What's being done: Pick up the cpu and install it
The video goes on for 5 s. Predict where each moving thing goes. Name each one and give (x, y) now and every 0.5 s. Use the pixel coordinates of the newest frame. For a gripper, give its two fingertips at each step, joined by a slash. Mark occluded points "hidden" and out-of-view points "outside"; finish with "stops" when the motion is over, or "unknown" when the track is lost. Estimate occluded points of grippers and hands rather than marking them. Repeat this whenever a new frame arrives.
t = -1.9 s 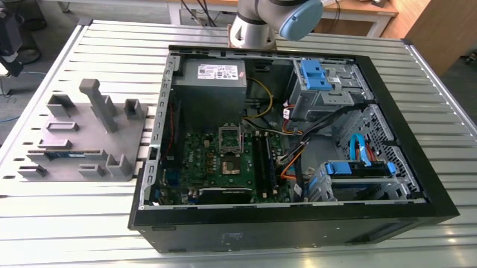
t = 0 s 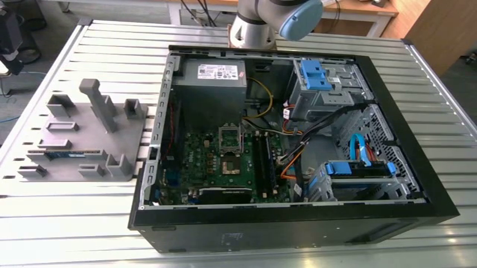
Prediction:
square silver CPU chip: (1, 68) (2, 67) (5, 67) (6, 67) (6, 66) (6, 65) (5, 65) (6, 65) (7, 65) (11, 65) (16, 65)
gripper: (20, 80)/outside (21, 80)/outside (25, 80)/(0, 80) (26, 80)/(2, 80) (27, 80)/(3, 80) (27, 79)/(2, 79) (26, 78)/(1, 78) (26, 78)/(1, 78) (28, 78)/(3, 78) (32, 78)/(7, 78) (36, 78)/(11, 78)

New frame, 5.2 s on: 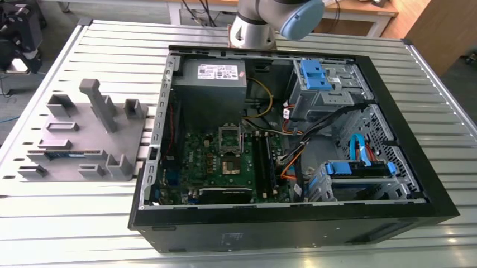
square silver CPU chip: (17, 65) (21, 65) (24, 66) (28, 66) (30, 66) (33, 66) (35, 66) (37, 66) (39, 66) (42, 67) (44, 67)
gripper: (37, 78)/(13, 78) (41, 78)/(16, 78) (44, 78)/(20, 78) (47, 78)/(22, 78) (49, 78)/(25, 78) (52, 78)/(28, 78) (54, 78)/(30, 78) (56, 78)/(32, 78) (58, 78)/(34, 78) (60, 78)/(35, 78) (62, 78)/(38, 78)

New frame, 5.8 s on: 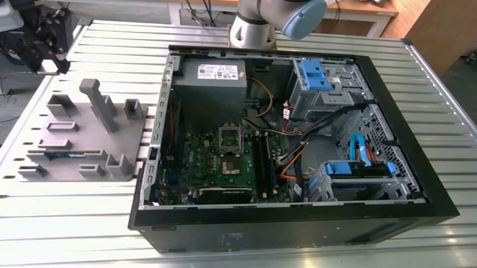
square silver CPU chip: (48, 67) (50, 67) (53, 67) (56, 67) (58, 67) (60, 67) (63, 67) (65, 67) (67, 67) (70, 67) (72, 68)
gripper: (66, 78)/(42, 78) (68, 78)/(44, 78) (71, 78)/(47, 78) (74, 78)/(49, 78) (76, 78)/(52, 78) (78, 78)/(54, 78) (80, 78)/(56, 78) (82, 78)/(58, 78) (84, 78)/(60, 78) (86, 78)/(62, 78) (89, 78)/(65, 78)

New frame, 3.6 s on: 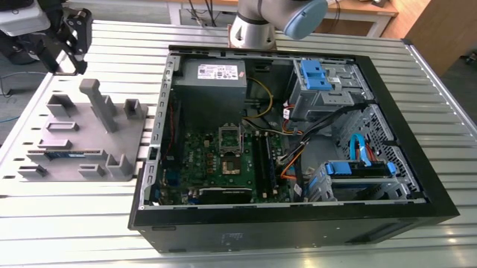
square silver CPU chip: (66, 67) (68, 67) (70, 67) (72, 68) (76, 68) (80, 68) (85, 68) (88, 68) (90, 68) (93, 68) (95, 69)
gripper: (83, 78)/(59, 78) (85, 78)/(61, 78) (87, 78)/(63, 78) (89, 78)/(65, 78) (93, 78)/(69, 78) (98, 78)/(74, 78) (101, 78)/(77, 78) (103, 78)/(80, 78) (106, 78)/(82, 78) (109, 78)/(85, 78) (112, 78)/(88, 78)

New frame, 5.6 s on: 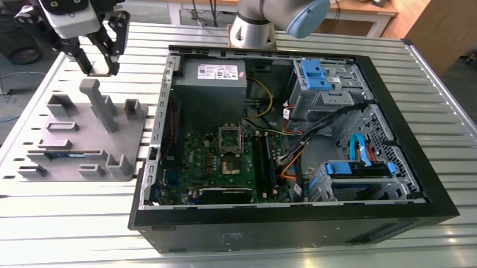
square silver CPU chip: (99, 69) (102, 69) (106, 69) (110, 69) (113, 69) (116, 69) (120, 69) (123, 69) (127, 69) (130, 70) (134, 70)
gripper: (115, 78)/(92, 78) (118, 78)/(95, 78) (121, 78)/(98, 78) (125, 78)/(101, 78) (128, 78)/(105, 78) (132, 78)/(109, 78) (135, 78)/(112, 78) (139, 78)/(116, 78) (142, 78)/(119, 78) (145, 78)/(122, 78) (149, 78)/(126, 78)

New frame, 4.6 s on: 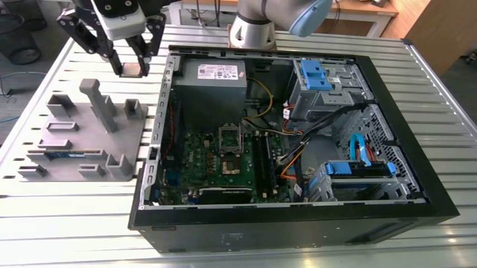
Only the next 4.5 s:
square silver CPU chip: (131, 70) (134, 70) (137, 70) (139, 70) (141, 70) (142, 70) (143, 70) (144, 70) (146, 70) (148, 70)
gripper: (146, 78)/(123, 78) (149, 78)/(126, 78) (152, 78)/(129, 78) (154, 78)/(131, 78) (156, 78)/(133, 78) (157, 78)/(134, 78) (157, 78)/(134, 78) (158, 78)/(136, 78) (160, 78)/(137, 78) (162, 78)/(140, 78)

